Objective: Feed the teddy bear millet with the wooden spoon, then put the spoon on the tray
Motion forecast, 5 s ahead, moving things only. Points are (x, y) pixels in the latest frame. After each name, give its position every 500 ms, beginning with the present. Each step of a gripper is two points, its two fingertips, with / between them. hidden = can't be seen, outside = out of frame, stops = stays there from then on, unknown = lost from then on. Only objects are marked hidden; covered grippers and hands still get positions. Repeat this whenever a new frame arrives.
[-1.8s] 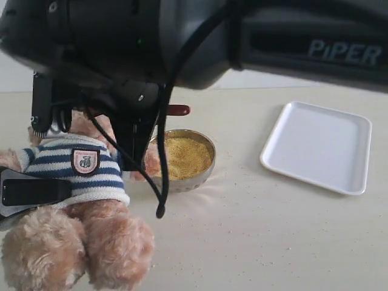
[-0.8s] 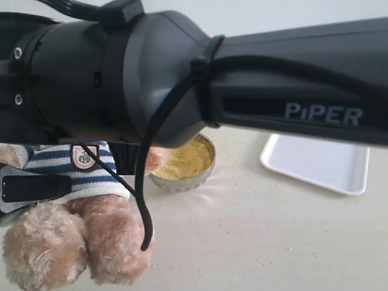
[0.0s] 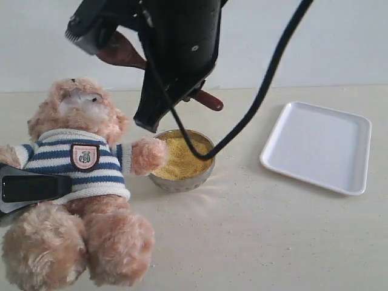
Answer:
dark wooden spoon: (155, 72) (230, 92) (301, 88) (308, 111) (310, 127) (309, 139) (307, 148) stops
teddy bear in striped sweater: (79, 186) (79, 186) (79, 186) (79, 186) (79, 186) (79, 185) (75, 190) (79, 204) (87, 213) (89, 212) (91, 212)
robot's left gripper: (71, 191)/(78, 185) (71, 191)/(78, 185) (71, 191)/(78, 185) (71, 191)/(78, 185) (71, 188)/(77, 182) (71, 188)/(77, 182) (59, 193)/(71, 189) (68, 226)/(80, 221) (66, 222)/(90, 213) (58, 202)/(80, 191) (26, 157)/(50, 144)
robot's right gripper: (182, 98)/(188, 88) (253, 124)/(260, 118) (299, 112)/(309, 111) (300, 146)/(309, 146) (310, 157)/(318, 157) (299, 153)/(323, 154) (311, 72)/(338, 71) (305, 23)/(333, 24) (294, 16)/(321, 17) outside outside

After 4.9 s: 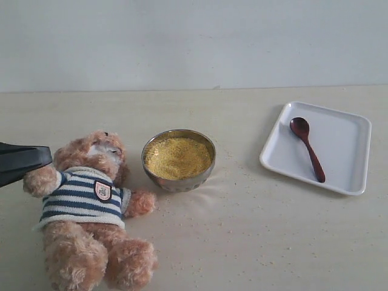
robot's left gripper: (31, 166)/(55, 154) outside/(17, 101) outside outside stops

